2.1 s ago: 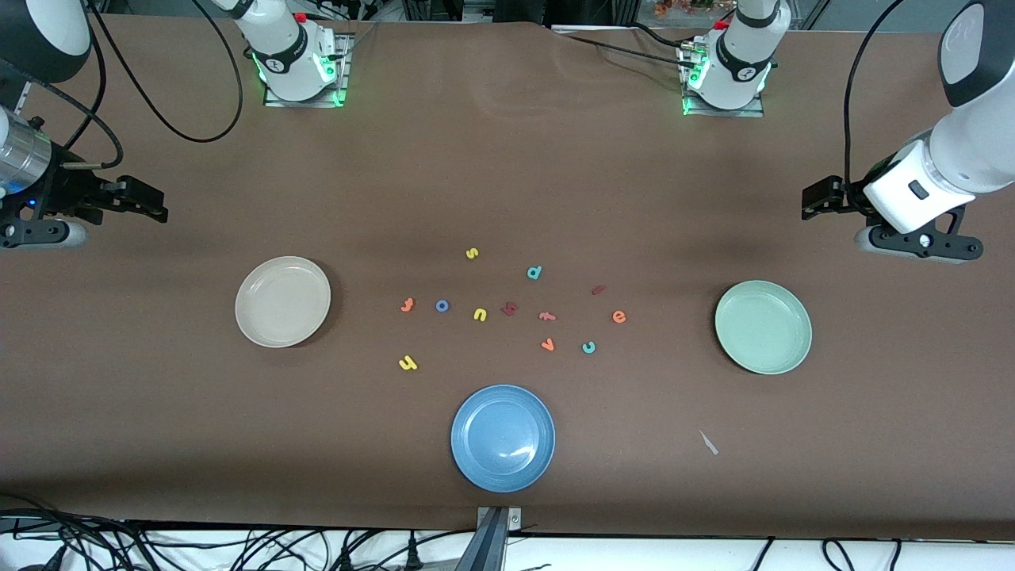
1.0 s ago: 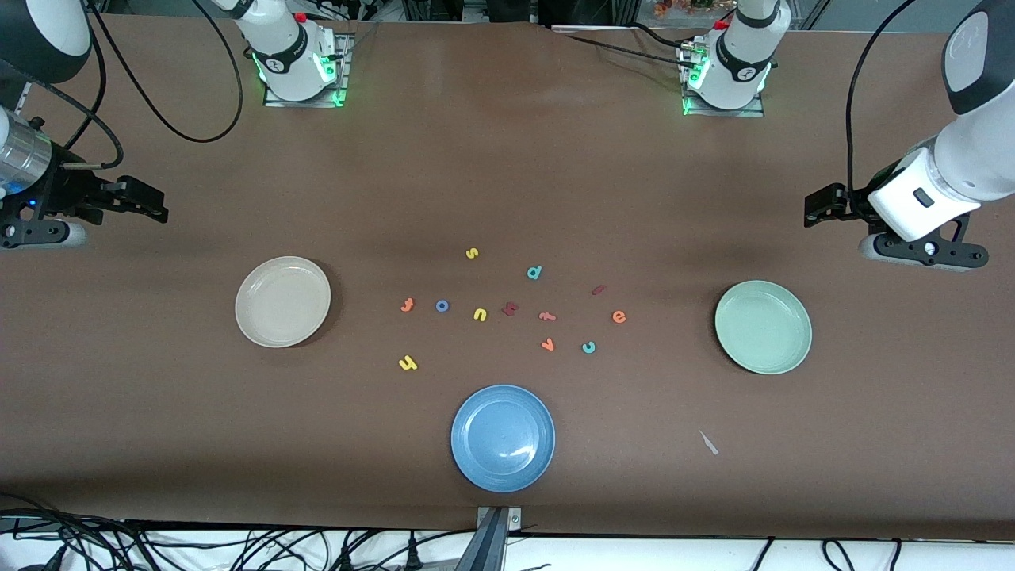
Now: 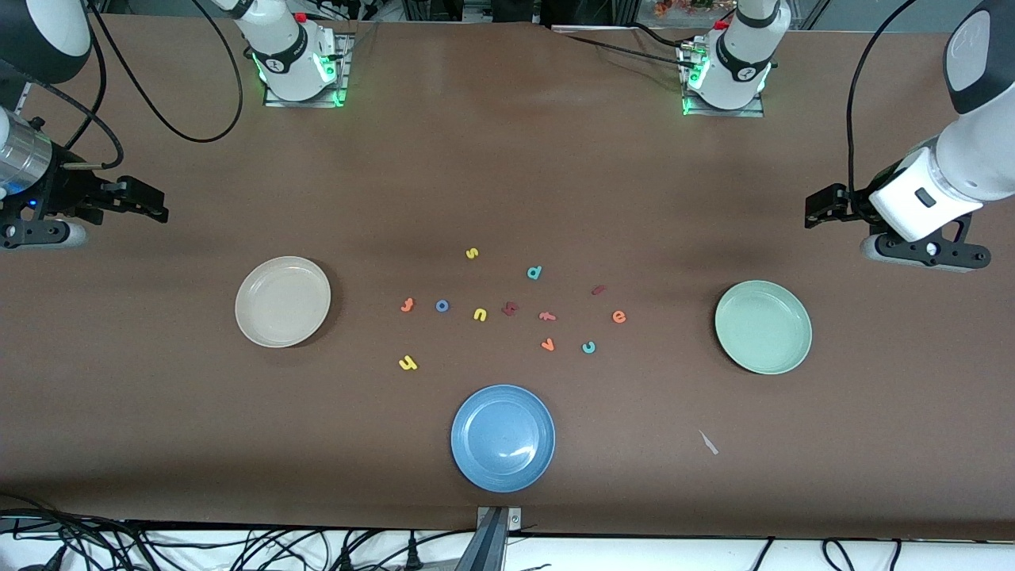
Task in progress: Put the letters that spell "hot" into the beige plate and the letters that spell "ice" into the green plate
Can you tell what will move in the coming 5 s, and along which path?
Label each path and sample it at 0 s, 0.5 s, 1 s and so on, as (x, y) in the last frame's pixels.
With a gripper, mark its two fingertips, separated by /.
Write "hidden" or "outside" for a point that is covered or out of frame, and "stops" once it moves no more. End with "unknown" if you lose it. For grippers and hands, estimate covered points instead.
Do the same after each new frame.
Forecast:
robot's left gripper: (808, 222)/(867, 230) (794, 227)/(852, 237) (712, 247)/(762, 263) (637, 265)/(678, 286) (595, 273)/(630, 295) (585, 269)/(614, 293) (593, 278)/(608, 292) (597, 286)/(600, 288) (630, 283)/(632, 285) (714, 302)/(717, 304) (778, 301)/(781, 304)
robot's right gripper: (105, 219)/(164, 218) (105, 220)/(164, 218) (155, 228)/(210, 224) (232, 240)/(278, 242) (333, 247)/(377, 258) (383, 275)/(421, 292) (389, 298)/(423, 315) (397, 304)/(422, 317) (405, 308)/(416, 314) (395, 310)/(403, 313) (309, 315)/(318, 315)

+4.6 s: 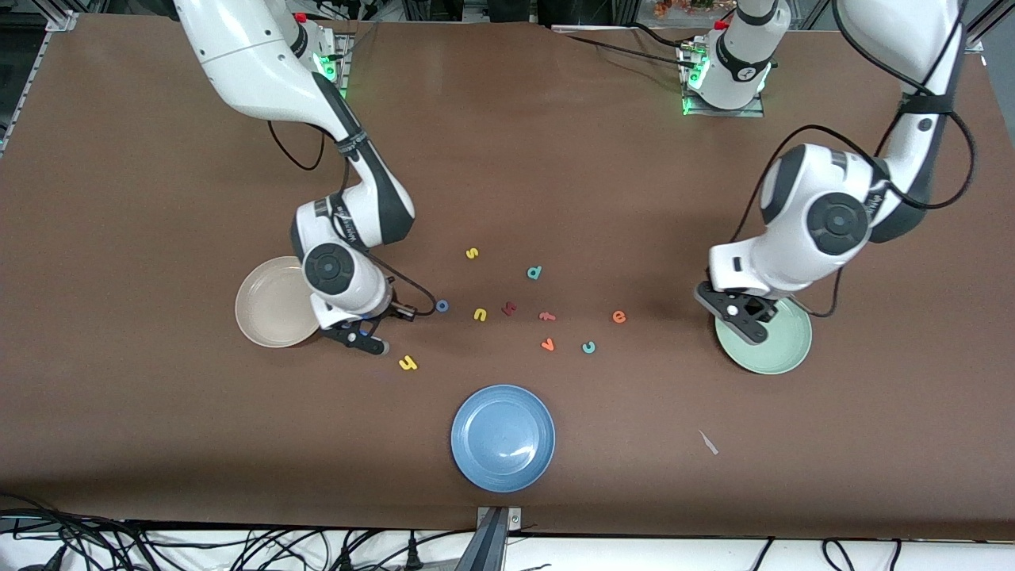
robot's left gripper: (722, 303)/(725, 306) (779, 301)/(781, 303) (760, 307)/(762, 310) (753, 302)/(768, 316) (748, 296)/(784, 326) (683, 297)/(721, 320) (613, 301)/(645, 329) (611, 308)/(633, 334) (607, 307)/(622, 327) stops
robot's right gripper: (387, 311)/(395, 314) (303, 316)/(312, 315) (287, 322)/(309, 317) (337, 300)/(379, 301) (394, 294)/(434, 301) (417, 295)/(457, 303) (420, 301)/(460, 308) (424, 302)/(457, 308) (428, 304)/(453, 308) stops

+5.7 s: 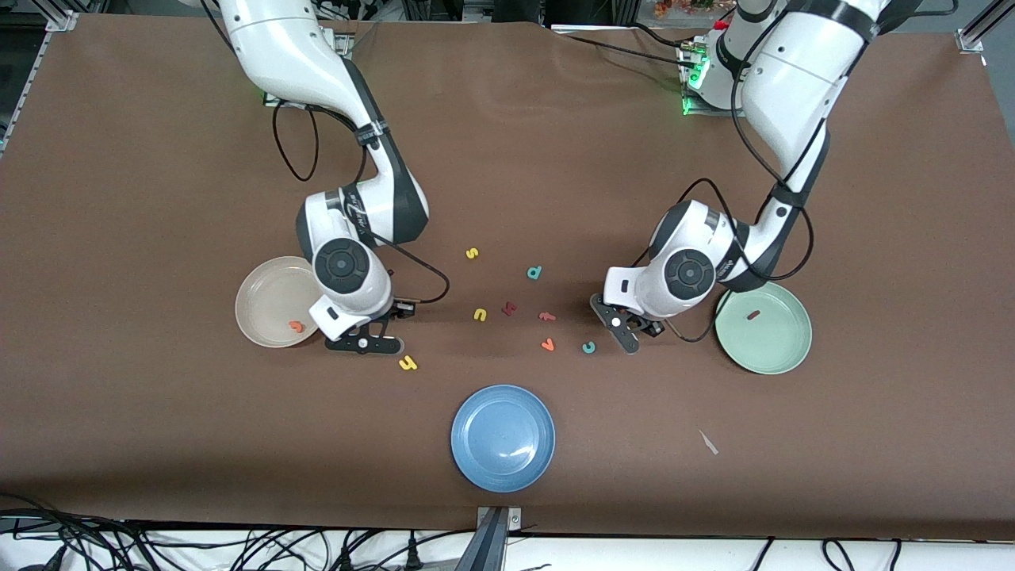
robot's left gripper: (623, 307)/(630, 317) (685, 311)/(692, 321) (742, 316)/(748, 326) (730, 314)/(735, 324) (732, 308)/(751, 340) (667, 305)/(690, 345) (612, 308)/(646, 336) (602, 324)/(644, 334) (574, 333)/(615, 321) (581, 343)/(618, 329) (579, 355)/(608, 344)
robot's right gripper: (377, 315)/(390, 315) (312, 311)/(326, 309) (269, 316)/(285, 309) (306, 318)/(348, 302) (357, 330)/(399, 316) (380, 349)/(421, 333) (385, 369)/(423, 347) (387, 378)/(422, 353) (394, 380)/(425, 357) (396, 380)/(417, 363) (399, 377)/(410, 368)

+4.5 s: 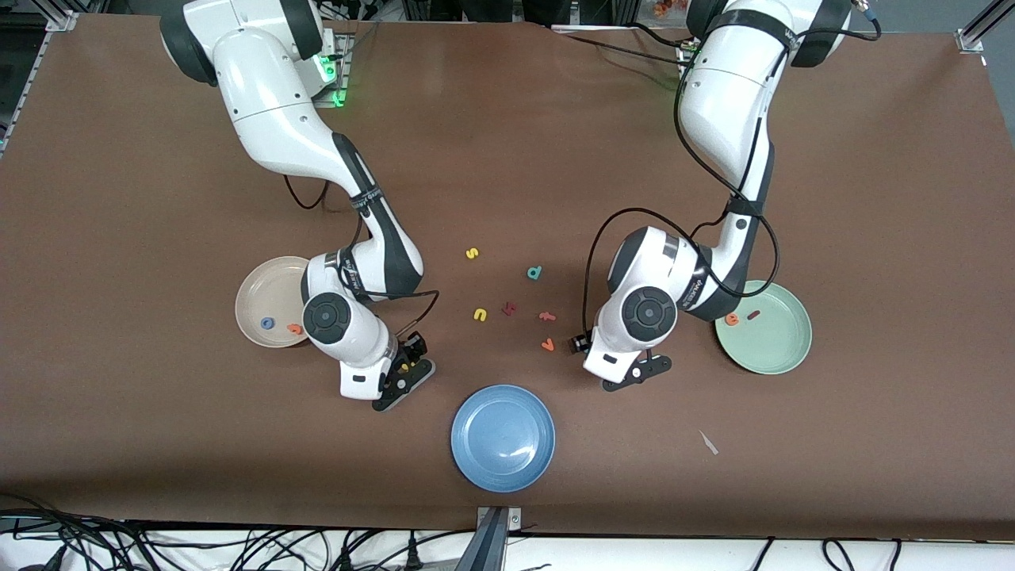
yellow letter h: (408, 363) (406, 365) (406, 365) (403, 365) hidden hidden hidden hidden (297, 319) stops
robot's left gripper: (581, 342)/(618, 328) (579, 355)/(609, 344) (576, 350)/(598, 342) (578, 347)/(592, 342) (580, 346)/(590, 342) (603, 344)/(614, 342) (671, 331)/(683, 333) (731, 305)/(742, 308) (755, 315)/(766, 318) (757, 334)/(768, 338) (756, 332)/(784, 341)
robot's right gripper: (396, 380)/(417, 363) (399, 377)/(410, 368) (401, 375)/(410, 368) (401, 362)/(410, 355) (381, 343)/(392, 339) (316, 333)/(328, 330) (288, 325)/(299, 320) (286, 314)/(322, 304) (277, 289)/(324, 281) (238, 262)/(292, 252) (233, 255)/(287, 245)

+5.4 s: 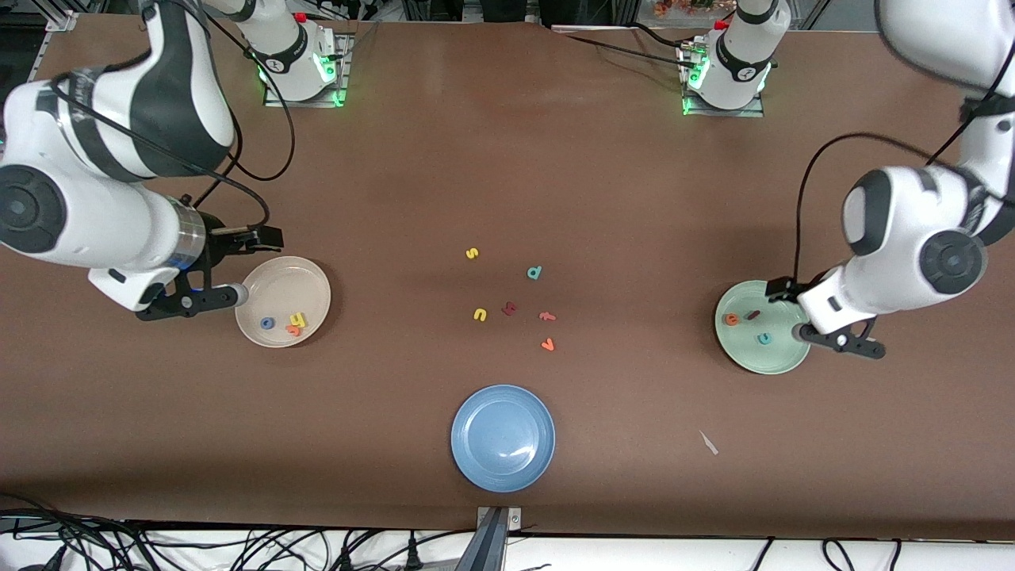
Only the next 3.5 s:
robot's left gripper: (772, 298)/(820, 310) (813, 238)/(869, 254) (854, 203)/(917, 219) (851, 190)/(914, 206) (849, 180)/(914, 197) (843, 180)/(907, 197) stops
robot's right gripper: (221, 256)/(276, 246) (178, 245)/(236, 234) (109, 218)/(168, 215) (106, 209)/(170, 205) (86, 209)/(150, 206) (97, 215)/(159, 212) stops

